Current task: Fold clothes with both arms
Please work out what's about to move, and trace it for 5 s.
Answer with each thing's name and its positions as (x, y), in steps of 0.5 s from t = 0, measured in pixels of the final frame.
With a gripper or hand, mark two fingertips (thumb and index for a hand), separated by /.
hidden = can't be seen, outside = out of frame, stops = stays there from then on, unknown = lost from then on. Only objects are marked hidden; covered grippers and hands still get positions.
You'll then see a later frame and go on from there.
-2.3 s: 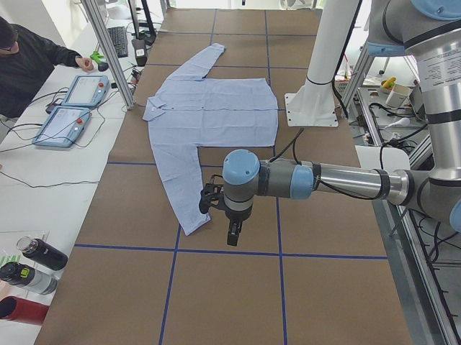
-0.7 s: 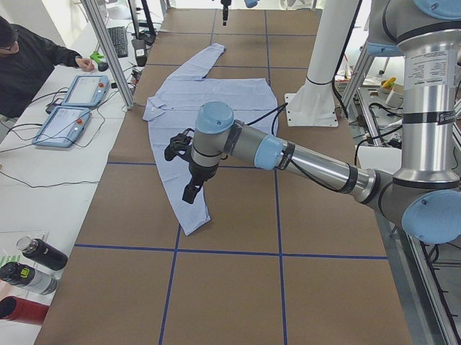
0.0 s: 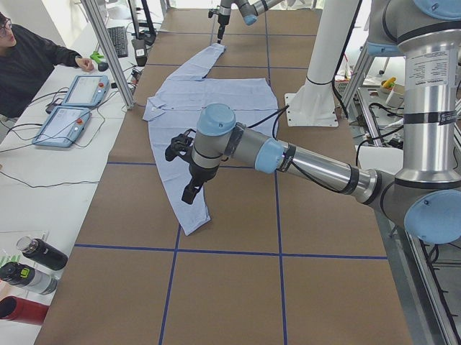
robot's right gripper: (219, 44)/(221, 40) (221, 47)/(223, 44) (223, 49)/(224, 45) (223, 49)/(224, 46) (222, 48)/(222, 48) (214, 50)/(215, 50) (201, 56)/(201, 56) (192, 72)/(192, 72) (190, 90)/(190, 89) (194, 102)/(194, 102) (192, 111)/(193, 107)

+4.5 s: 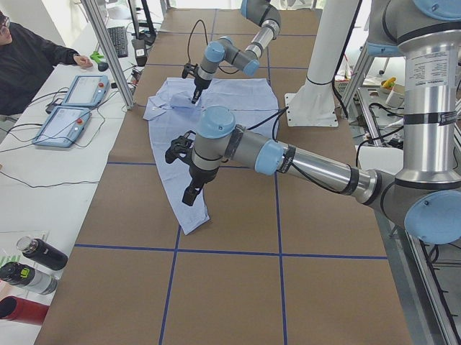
human hand: (89, 60)/(92, 65) (89, 60)/(92, 66) (89, 60)/(92, 66) (89, 59)/(92, 65) (89, 59)/(93, 64) (89, 58)/(93, 63) (89, 58)/(93, 63) (89, 58)/(92, 63) (87, 57)/(90, 62) (84, 54)/(87, 59) (81, 52)/(83, 57)
robot's left gripper: (190, 203)/(204, 183) (190, 203)/(204, 183) (191, 204)/(205, 183) (190, 199)/(204, 178) (187, 201)/(201, 180) (185, 206)/(195, 186) (190, 214)/(197, 193) (195, 228)/(200, 207) (203, 225)/(206, 205) (205, 222)/(208, 204) (206, 223)/(207, 211)
robot's right gripper: (194, 103)/(194, 102) (192, 112)/(193, 107) (188, 114)/(193, 103) (183, 97)/(188, 86) (186, 73)/(188, 63) (199, 45)/(198, 37) (217, 25)/(214, 18) (221, 19)/(218, 13) stops

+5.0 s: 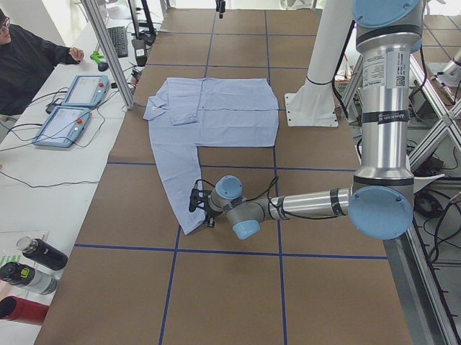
light blue shirt: (202, 129) (202, 129) (202, 128) (203, 125) (206, 120) (209, 116) (211, 114) stops
robot's left gripper: (206, 223)/(207, 210) (207, 222)/(207, 218) (205, 214)/(205, 214) (199, 192)/(199, 192) (189, 142)/(189, 141) (199, 103)/(199, 102) (200, 85)/(200, 84) (205, 79)/(205, 79) (215, 81)/(214, 77) (225, 79)/(225, 66) (236, 91)/(238, 77)
robot's right gripper: (221, 19)/(218, 12) (221, 19)/(217, 12) (220, 18)/(217, 12) (220, 18)/(217, 12) (220, 18)/(217, 12) (221, 19)/(217, 12) (220, 19)/(217, 12) (220, 19)/(217, 13) (219, 19)/(216, 13) (220, 21)/(218, 15) (230, 35)/(230, 30)

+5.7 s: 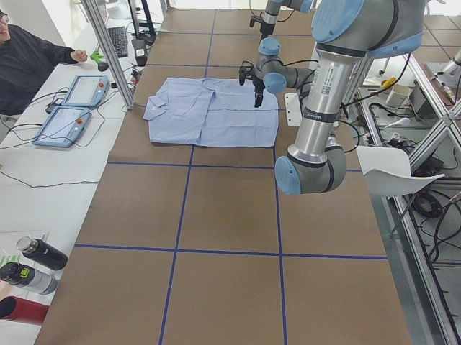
human hand: (85, 52)/(86, 58) (85, 53)/(86, 59) (85, 53)/(86, 59) (85, 53)/(86, 59) (85, 53)/(86, 59) (85, 53)/(86, 59) (85, 53)/(86, 59) (85, 53)/(86, 59) (85, 53)/(86, 59) (86, 55)/(88, 60) (88, 61)/(91, 66)
robot's left gripper: (255, 107)/(256, 92) (269, 124)/(268, 110) (269, 139)/(268, 125) (268, 145)/(267, 133) (268, 146)/(267, 137) (268, 148)/(267, 140) (268, 147)/(268, 141) (268, 146)/(268, 140) (269, 146)/(269, 141) stops
robot's right gripper: (259, 55)/(260, 49) (269, 60)/(270, 54) stops

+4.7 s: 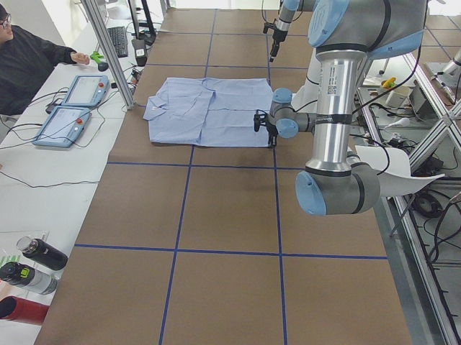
human hand: (86, 56)/(89, 61) (89, 64)/(92, 69) (89, 63)/(91, 68) (85, 56)/(86, 61) (84, 56)/(86, 61) (84, 57)/(86, 62) (83, 60)/(83, 66) (82, 62)/(80, 70) (83, 59)/(82, 66) (84, 57)/(85, 64) (86, 61)/(84, 68)
robot's left gripper: (270, 148)/(270, 144) (270, 147)/(270, 144) (271, 146)/(271, 144) (272, 143)/(272, 143) (272, 142)/(272, 141) (272, 140)/(272, 140) (272, 139)/(272, 139) stops
robot's right gripper: (271, 62)/(271, 55) (271, 62)/(271, 55) (271, 62)/(271, 55) (271, 63)/(272, 57) (270, 68)/(271, 62) (267, 77)/(267, 73) (264, 78)/(264, 76) stops

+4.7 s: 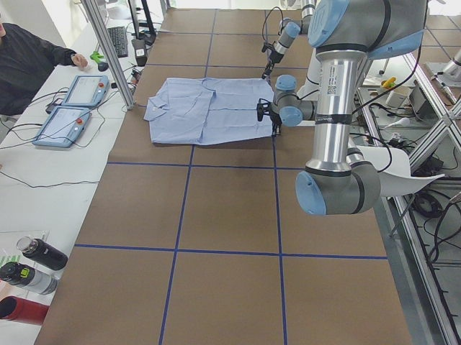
light blue shirt: (212, 111) (212, 111) (213, 110) (213, 110) (224, 104) (228, 102) (222, 104) (216, 107) (213, 109) stops
human hand: (85, 59)/(85, 66) (86, 61)/(84, 69) (85, 61)/(84, 70) (85, 62)/(84, 70) (86, 61)/(85, 69) (85, 58)/(84, 65) (82, 50)/(81, 56) (80, 42)/(78, 48) outside outside outside
robot's left gripper: (273, 136)/(273, 136) (273, 136)/(273, 136) (274, 136)/(274, 136) (274, 133)/(274, 133) (285, 115)/(285, 115) (293, 100)/(293, 99) (256, 103)/(256, 103) (216, 108)/(216, 107) (195, 124)/(195, 124) (190, 136)/(190, 136) (193, 137)/(193, 137)
robot's right gripper: (263, 79)/(263, 77) (263, 79)/(263, 78) (263, 79)/(263, 78) (262, 76)/(262, 76) (271, 60)/(271, 60) (274, 41)/(274, 41) (248, 47)/(248, 47) (218, 51)/(218, 51) (200, 64)/(200, 64) (198, 70)/(198, 70) (197, 71)/(197, 71)

